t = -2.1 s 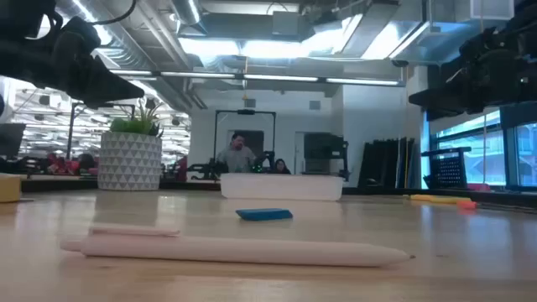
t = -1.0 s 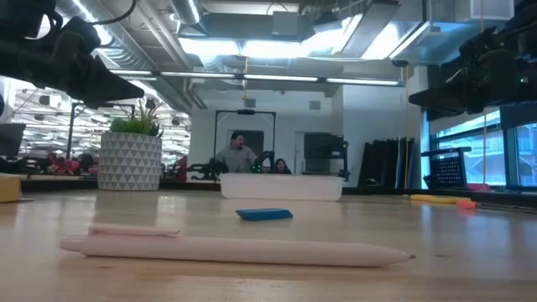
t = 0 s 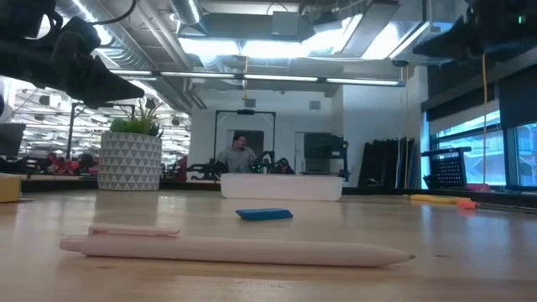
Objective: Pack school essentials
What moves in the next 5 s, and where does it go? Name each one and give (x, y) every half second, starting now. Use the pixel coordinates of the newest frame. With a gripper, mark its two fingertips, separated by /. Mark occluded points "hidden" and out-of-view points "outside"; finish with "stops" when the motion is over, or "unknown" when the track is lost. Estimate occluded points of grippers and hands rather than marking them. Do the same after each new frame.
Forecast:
pencil with orange eraser cap: (508, 208) (508, 208) (508, 208) (508, 208) (508, 208) (508, 208) (508, 208) (504, 206) (494, 199) (465, 169) (372, 130)
robot's left gripper: (143, 93)/(143, 93) (143, 93)/(143, 93) (150, 38)/(150, 38) (176, 50)/(176, 50) (181, 35)/(181, 35) (183, 28)/(183, 28) stops
robot's right gripper: (413, 49)/(413, 49) (401, 31)/(401, 32) (426, 36)/(426, 36) (442, 53)/(444, 56) (433, 72)/(440, 81) (470, 159)/(476, 163) (459, 191)/(467, 192) (468, 215)/(475, 214) (470, 215)/(471, 215) (410, 165)/(411, 166) (318, 103)/(320, 104)

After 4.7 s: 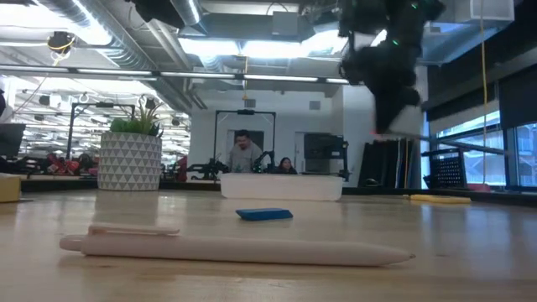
pencil with orange eraser cap: (441, 142) (326, 122) (276, 148) (277, 152) (278, 156) (279, 160) (278, 173) (276, 185) (275, 195) stops
robot's left gripper: (184, 27)/(184, 27) (184, 27)/(184, 27) (184, 27)/(184, 27) (184, 27)/(184, 27) (184, 27)/(184, 27) (184, 27)/(184, 27) (182, 29)/(182, 29) (183, 28)/(183, 28) (189, 22)/(189, 22) (189, 22)/(189, 22) (169, 3)/(169, 3)
robot's right gripper: (372, 130)/(373, 131) (287, 106)/(288, 107) (251, 137)/(252, 137) (251, 159)/(252, 159) (248, 158)/(250, 158) (254, 140)/(256, 140) (299, 73)/(301, 75) (347, 25)/(349, 29) (383, 26)/(385, 33) (410, 108)/(415, 111) (370, 89)/(367, 95)

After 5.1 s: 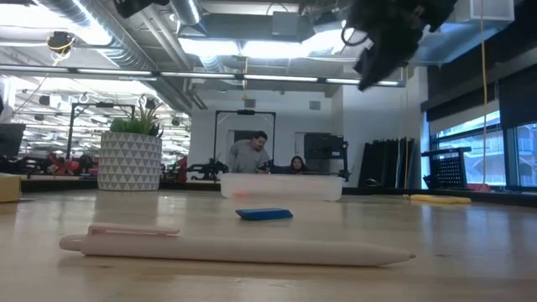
blue eraser: (264, 214) (264, 214) (264, 214) (264, 214) (264, 214) (264, 214) (264, 214) (266, 214) (265, 214) (262, 176) (269, 127)
robot's left gripper: (167, 3)/(167, 3) outside (148, 3)/(148, 3) stops
robot's right gripper: (361, 81)/(357, 87) (338, 48)/(331, 55) (337, 46)/(325, 57) (288, 83)/(271, 90) (283, 179)/(263, 176) (285, 214)/(260, 207) (287, 220)/(267, 214) (287, 221)/(277, 220) (283, 219)/(275, 218) (273, 170)/(267, 173) (283, 122)/(281, 125)

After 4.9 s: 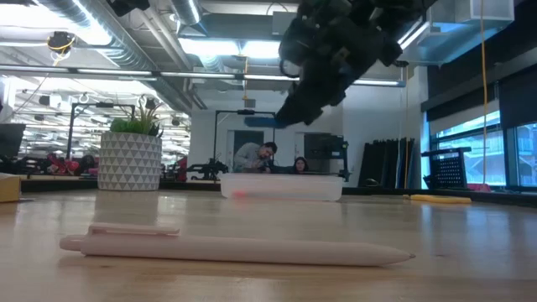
blue eraser: (266, 122) (281, 143) (297, 163) (312, 183) (315, 190) stops
robot's left gripper: (147, 6)/(147, 6) (156, 12)/(156, 12) (165, 21)/(165, 21) (166, 22)/(166, 22) (166, 22)/(166, 22) (162, 20)/(162, 20) outside outside outside outside outside
robot's right gripper: (277, 121)/(275, 125) (301, 139)/(300, 140) (308, 170)/(307, 171) (315, 183)/(314, 183) (321, 186)/(320, 186) (319, 180)/(319, 181) (291, 103)/(289, 108) (284, 9)/(274, 20) outside outside outside

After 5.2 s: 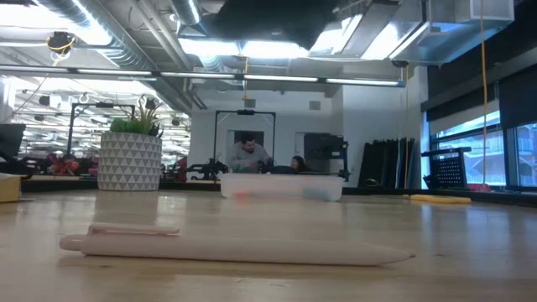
pale pink pen: (235, 249) (235, 249) (235, 249) (221, 243) (216, 239) (230, 231) (233, 229) (233, 229) (233, 229) (230, 228) (223, 226)
robot's right gripper: outside/(212, 37) (193, 217)/(198, 213) (181, 254)/(190, 244) (185, 262)/(190, 255) (175, 248)/(178, 247) (211, 197)/(211, 197) (186, 139)/(187, 142) (207, 191)/(209, 195) (187, 218)/(190, 217) (180, 238)/(183, 235) (177, 232)/(178, 231)

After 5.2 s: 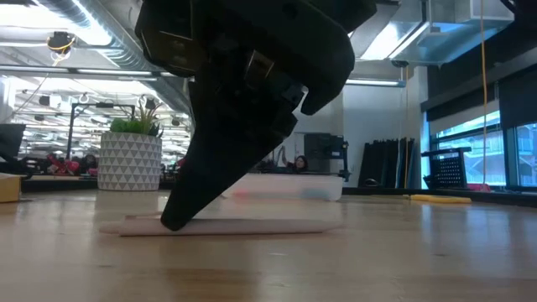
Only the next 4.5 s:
pale pink pen: (221, 226) (220, 226) (221, 212) (235, 171) (263, 139) (281, 132) (275, 139) (274, 151) (275, 164) (275, 177)
robot's left gripper: outside outside outside outside outside outside outside outside (28, 2)/(28, 2) (27, 2)/(27, 2)
robot's right gripper: (174, 229)/(175, 229) (174, 228)/(174, 228) (173, 226)/(174, 226) (187, 159)/(188, 160) (240, 132)/(240, 133) (255, 129)/(255, 129) (251, 133)/(252, 133) (257, 157)/(257, 157) (256, 166)/(256, 166) (253, 174)/(253, 174)

